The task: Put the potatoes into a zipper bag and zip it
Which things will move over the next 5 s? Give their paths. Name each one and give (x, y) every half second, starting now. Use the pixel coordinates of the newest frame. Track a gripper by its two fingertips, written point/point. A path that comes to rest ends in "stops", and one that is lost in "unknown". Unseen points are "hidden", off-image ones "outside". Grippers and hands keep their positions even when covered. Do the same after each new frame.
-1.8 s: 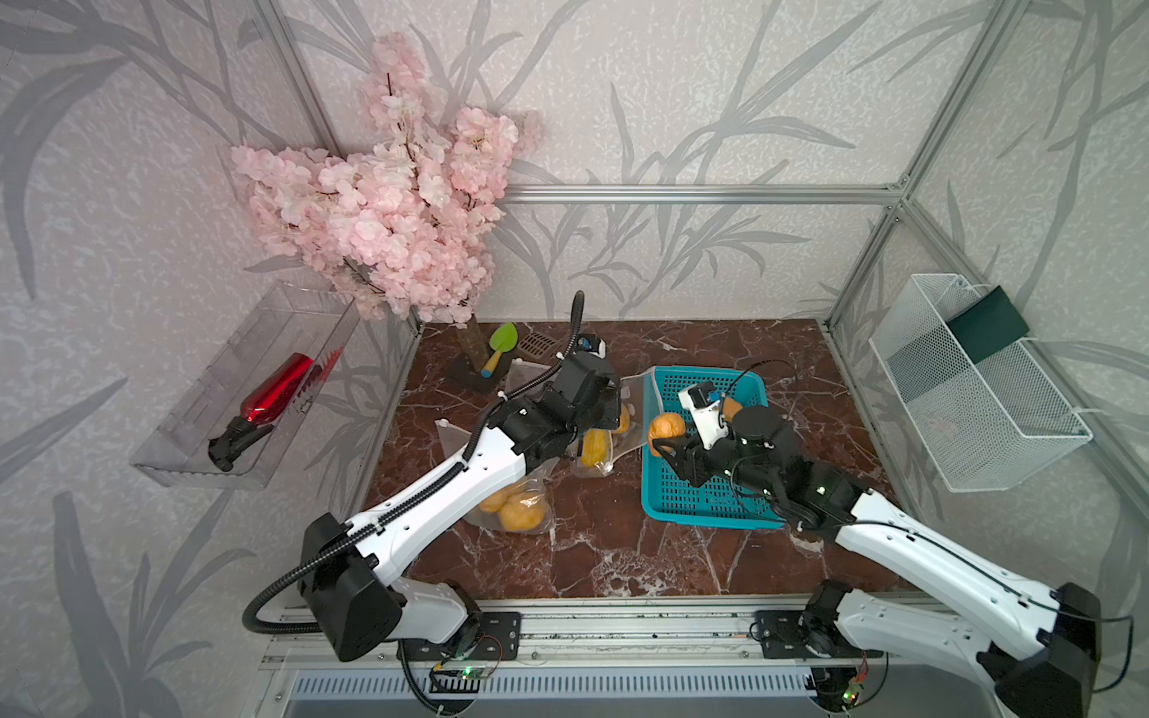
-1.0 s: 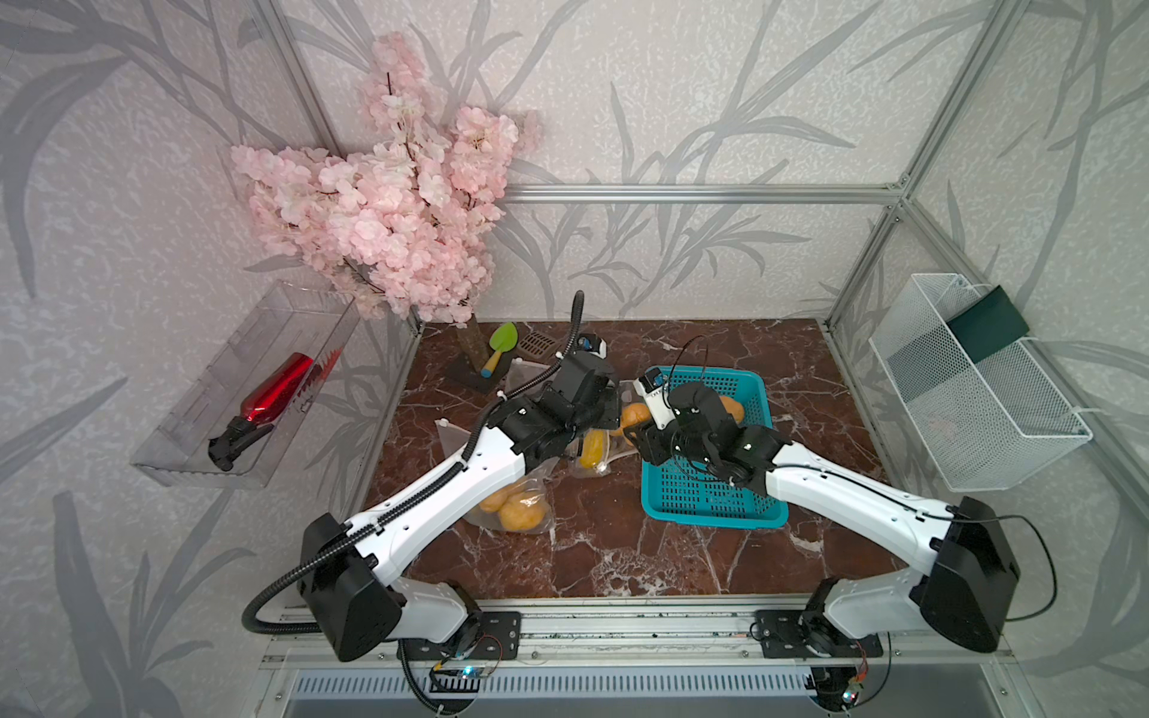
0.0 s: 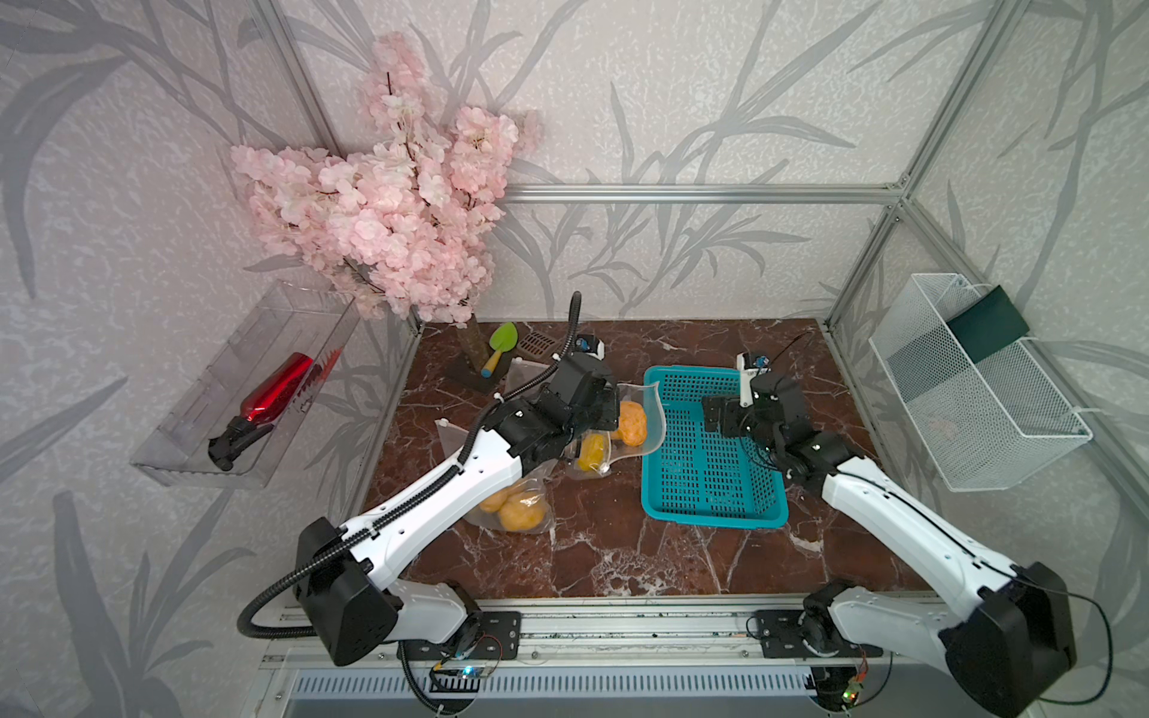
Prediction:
orange potato: hidden (722, 411) (720, 411) hidden hidden (715, 400) (665, 420) (645, 432) (632, 443) stops
robot's right gripper: (702, 401)/(748, 398) (702, 400)/(746, 400) (700, 407)/(742, 405) (699, 413)/(734, 412) (701, 417)/(733, 417) (701, 410)/(732, 411) (657, 435)/(683, 418) (619, 442)/(644, 425) (608, 441)/(643, 418) (639, 432)/(676, 413) (650, 440)/(663, 435)

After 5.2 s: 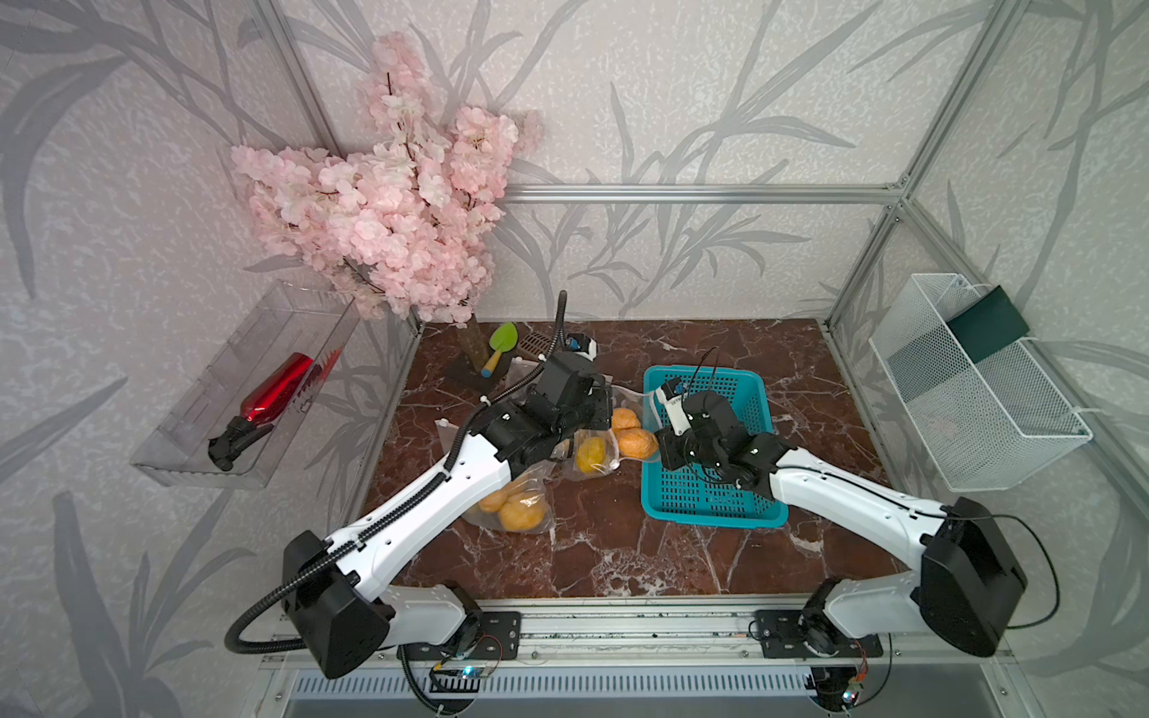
orange potato: (625, 425) (627, 414) (618, 407) (602, 408) stops
orange potato: (634, 443) (623, 443) (612, 438) (604, 430) (599, 430) (598, 428) (599, 425) (603, 420) stops
yellow potato: (591, 454) (581, 446) (587, 444) (607, 447) stops
clear zipper bag: (609, 433) (607, 427) (603, 416) (596, 404) stops
robot's left gripper: (602, 394)/(603, 394) (613, 397)/(614, 397) (592, 389)/(594, 389) (567, 377)/(568, 377) (563, 381)/(564, 380) (565, 380)/(566, 379) (566, 380)/(567, 380) (560, 382)/(561, 382) (558, 384)/(559, 383) stops
robot's right gripper: (656, 436)/(658, 435) (664, 403)/(666, 402) (624, 409)/(655, 390) (625, 471)/(652, 430) (593, 479)/(611, 438) (578, 454)/(595, 429) (580, 447)/(590, 436) (590, 443)/(599, 434) (596, 437)/(604, 430) stops

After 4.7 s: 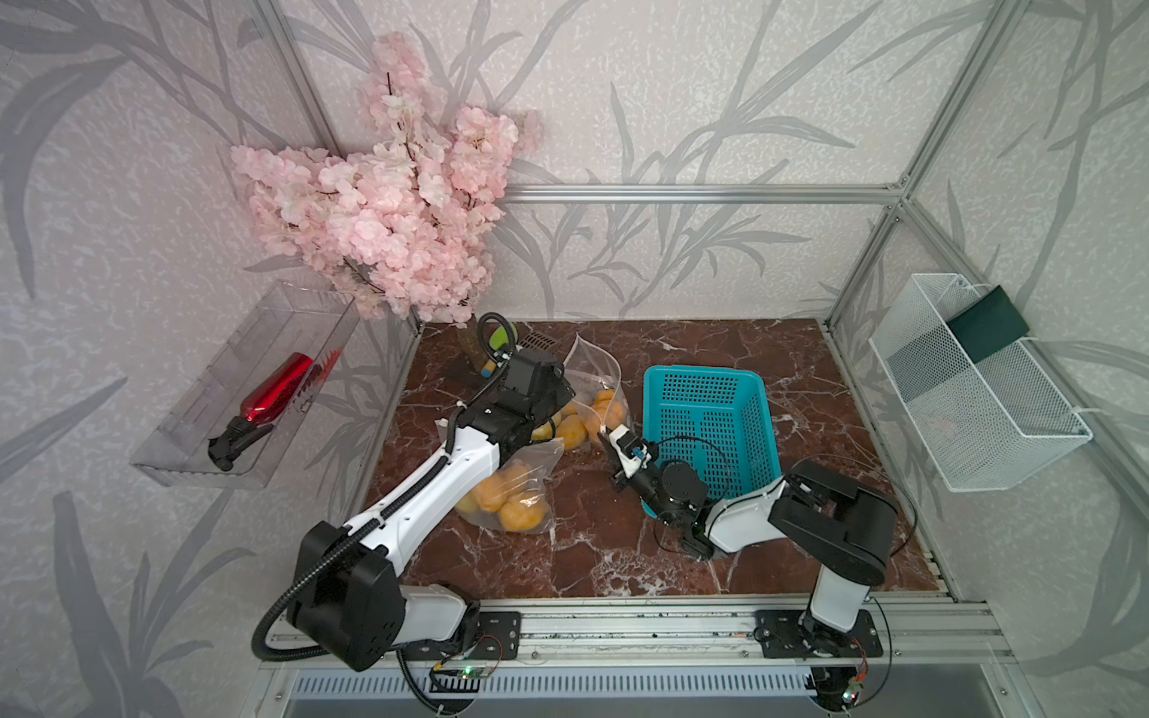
orange potato: (612, 415) (612, 420) (612, 426) stops
orange potato: (594, 420) hidden hidden hidden hidden (598, 442) (598, 442) (598, 445) (603, 447) (607, 446) (602, 436)
yellow potato: (609, 433) (609, 442) (609, 451) (609, 458) (609, 458) (609, 461) (609, 461) (610, 466) (620, 467) (627, 467) (626, 457)
clear zipper bag: (596, 395) (597, 399) (599, 403) (599, 406) (598, 406) (598, 407) (598, 407) (599, 413) (605, 425) (608, 430) (605, 421)
robot's left gripper: (560, 386)/(561, 385) (556, 403)/(574, 389) (578, 422)/(599, 410) (591, 437)/(607, 430) (588, 431)/(600, 426) (596, 428)/(605, 424) (600, 430)/(605, 428) (597, 427)/(601, 425) (589, 409)/(592, 407) (573, 371)/(577, 369) (560, 351)/(563, 348)
robot's right gripper: (598, 434)/(604, 429) (602, 430)/(603, 428) (599, 435)/(600, 433) (598, 437)/(599, 435) (597, 438)/(598, 436) (597, 437)/(599, 436) (599, 436)/(600, 435) (597, 438)/(599, 436) (607, 446)/(608, 445) (622, 450)/(624, 448) (628, 445)/(629, 443)

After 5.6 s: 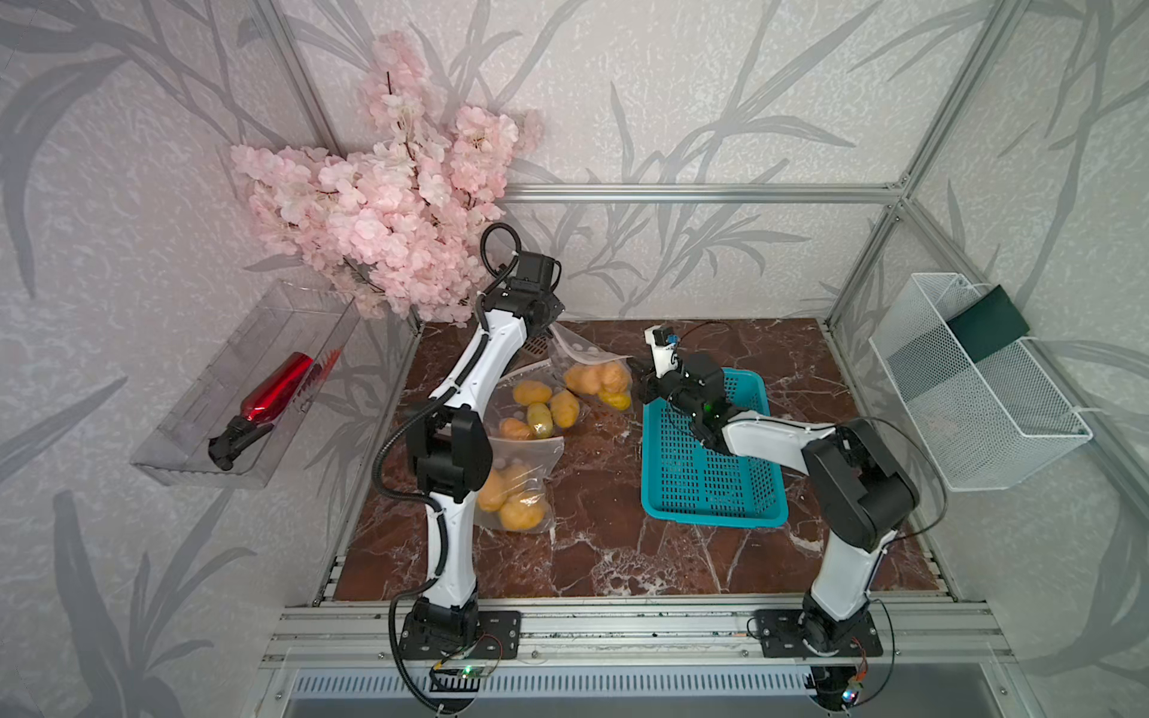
orange potato: (589, 379) (596, 366) (596, 364) (612, 355) stops
orange potato: (614, 377) (621, 366) (619, 366) (639, 359) stops
clear zipper bag: (596, 372) (601, 366) (598, 366) (616, 354) stops
robot's left gripper: (542, 315)/(545, 313) (547, 323)/(554, 316) (520, 320)/(553, 294) (444, 414)/(490, 396) (416, 446)/(461, 426) (429, 429)/(472, 413) (435, 423)/(480, 411) stops
robot's right gripper: (628, 359)/(630, 358) (633, 345)/(638, 344) (649, 334)/(685, 328) (779, 368)/(829, 377) (785, 409)/(832, 423) (759, 403)/(805, 408) (747, 405)/(791, 404) (735, 403)/(779, 397) (741, 405)/(786, 401) stops

